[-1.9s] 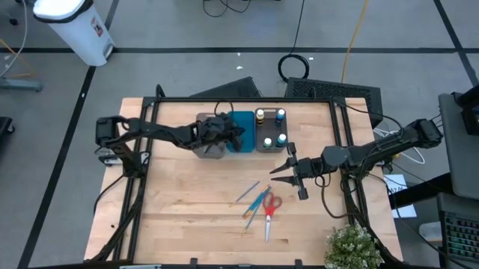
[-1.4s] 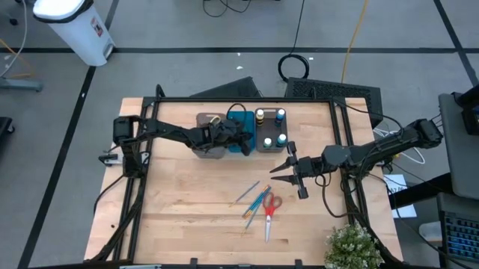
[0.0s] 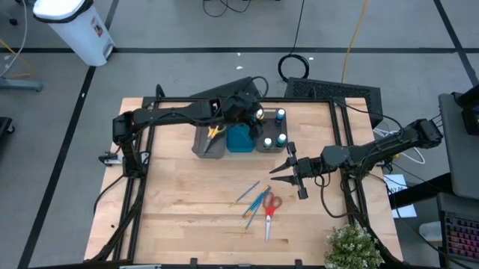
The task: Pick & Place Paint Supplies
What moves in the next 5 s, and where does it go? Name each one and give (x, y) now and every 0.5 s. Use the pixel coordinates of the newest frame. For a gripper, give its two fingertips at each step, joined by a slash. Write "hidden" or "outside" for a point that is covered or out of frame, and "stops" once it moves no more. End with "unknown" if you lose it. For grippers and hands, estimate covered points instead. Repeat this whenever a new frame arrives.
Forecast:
thin blue paintbrush: (245, 194) (245, 194) (245, 194) (245, 194) (245, 194) (245, 194) (246, 197) (244, 192) (242, 172) (243, 146) (240, 130)
blue paintbrush with wide orange tip: (257, 199) (257, 199) (257, 199) (257, 199) (257, 199) (257, 199) (257, 201) (254, 198) (246, 185) (242, 182) (241, 182)
robot's left gripper: (259, 109)/(266, 121) (252, 139)/(257, 152) (243, 187)/(246, 202) (226, 193)/(230, 207) (233, 198)/(236, 211) (228, 197)/(230, 206) (228, 201)/(228, 201) (230, 196)/(230, 196) (232, 179)/(232, 179) (233, 156)/(233, 156) (232, 139)/(232, 139)

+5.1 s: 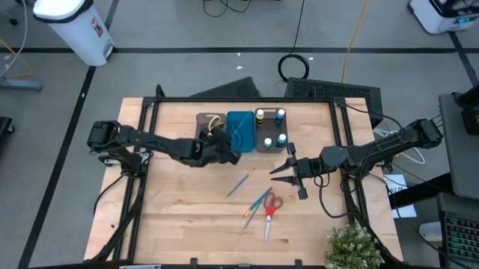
thin blue paintbrush: (239, 128) (241, 129) (242, 129) (242, 129) (242, 131) (243, 133) stops
robot's left gripper: (232, 137)/(232, 137) (236, 140)/(236, 140) (235, 139)/(235, 139) (235, 139)/(235, 139) (234, 139)/(235, 139) (231, 136)/(237, 139) (241, 149)/(247, 156) (250, 165)/(254, 174) (248, 171)/(253, 180) stops

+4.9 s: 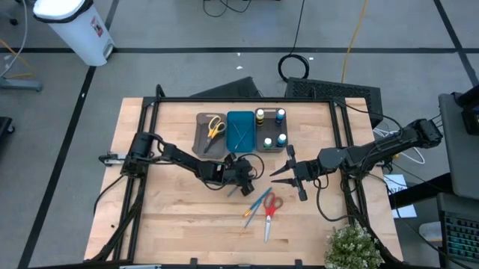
robot's left gripper: (248, 170)/(252, 177) (249, 174)/(249, 175) (249, 175)/(249, 175) (248, 172)/(249, 172) (250, 165)/(250, 165) (250, 158)/(250, 158) (247, 162)/(251, 170) (245, 165)/(248, 172) (242, 176)/(243, 177) (245, 177)/(245, 177) (246, 183)/(247, 185)
robot's right gripper: (271, 181)/(270, 176) (271, 181)/(270, 176) (271, 181)/(270, 176) (271, 181)/(270, 176) (271, 180)/(270, 176) (271, 180)/(270, 176) (271, 180)/(270, 176) (271, 180)/(270, 176) (271, 180)/(270, 176) (271, 180)/(270, 176) (274, 191)/(272, 186)

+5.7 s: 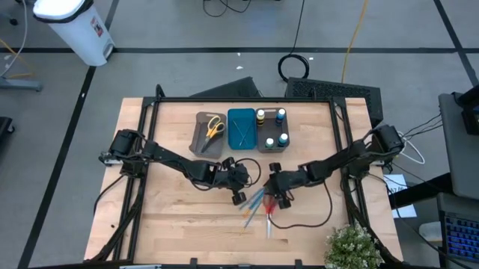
blue paintbrush with wide orange tip: hidden hidden hidden (243, 176) (243, 176) (244, 163) (244, 144) (242, 126) (241, 129) stops
robot's left gripper: (248, 180)/(248, 182) (248, 180)/(248, 182) (248, 180)/(248, 182) (248, 180)/(248, 182) (248, 180)/(248, 182) (252, 174)/(253, 176) (249, 171)/(250, 173) (249, 166)/(250, 168) (248, 168)/(249, 170) (248, 169)/(249, 171) (250, 185)/(253, 194)
robot's right gripper: (265, 193)/(264, 186) (262, 191)/(261, 186) (256, 180)/(255, 174) (260, 182)/(259, 177) (264, 181)/(264, 181) (258, 181)/(258, 181) (255, 143)/(255, 143) (249, 136)/(249, 136) (248, 134)/(250, 132) (243, 144)/(246, 139) (258, 161)/(259, 153)

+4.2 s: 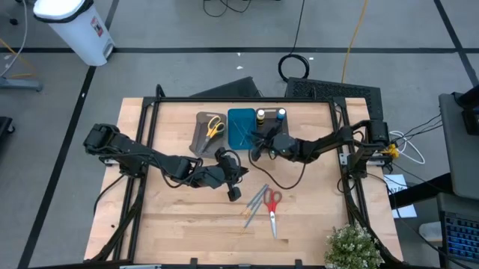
blue paintbrush: (254, 199) (254, 199) (254, 199) (254, 198) (254, 198) (256, 198) (253, 190) (245, 170) (242, 139) (239, 135) (238, 133)
blue paintbrush: (255, 204) (255, 204) (255, 204) (255, 204) (257, 204) (263, 205) (267, 205) stops
thin blue paintbrush: (252, 217) (252, 217) (252, 217) (252, 217) (251, 218) (247, 225) stops
red scissors: (272, 209) (272, 209) (272, 209) (272, 209) (274, 210) (281, 215) stops
robot's left gripper: (248, 168)/(249, 170) (248, 172)/(249, 175) (249, 198)/(250, 210) (240, 197)/(242, 208) (238, 200)/(239, 206) (238, 201)/(238, 201) (239, 194)/(239, 194) (239, 174)/(239, 174) (236, 141)/(236, 141) (237, 132)/(237, 132) (236, 134)/(238, 135)
robot's right gripper: (247, 136)/(250, 132) (245, 152)/(248, 145) (265, 168)/(265, 159) (266, 170)/(266, 161) (266, 170)/(266, 162) (266, 170)/(266, 162) (266, 170)/(266, 162) (270, 171)/(270, 163) (272, 175)/(272, 167) stops

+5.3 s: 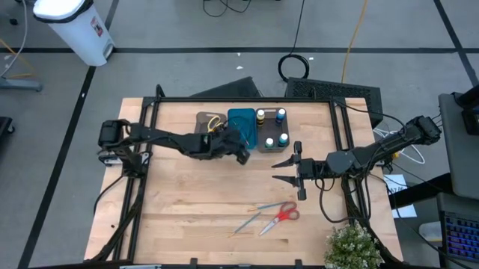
blue paintbrush: (267, 205) (267, 205) (267, 205) (267, 205) (267, 204) (267, 203) (267, 203) (267, 199) (263, 188) (256, 182) (256, 182)
robot's left gripper: (241, 138)/(247, 143) (249, 189)/(250, 201) (248, 200)/(249, 212) (251, 202)/(252, 214) (248, 196)/(249, 206) (251, 201)/(251, 206) (250, 200)/(251, 205) (250, 201)/(250, 201) (248, 191)/(248, 191) (246, 185)/(246, 185) (243, 187)/(246, 193)

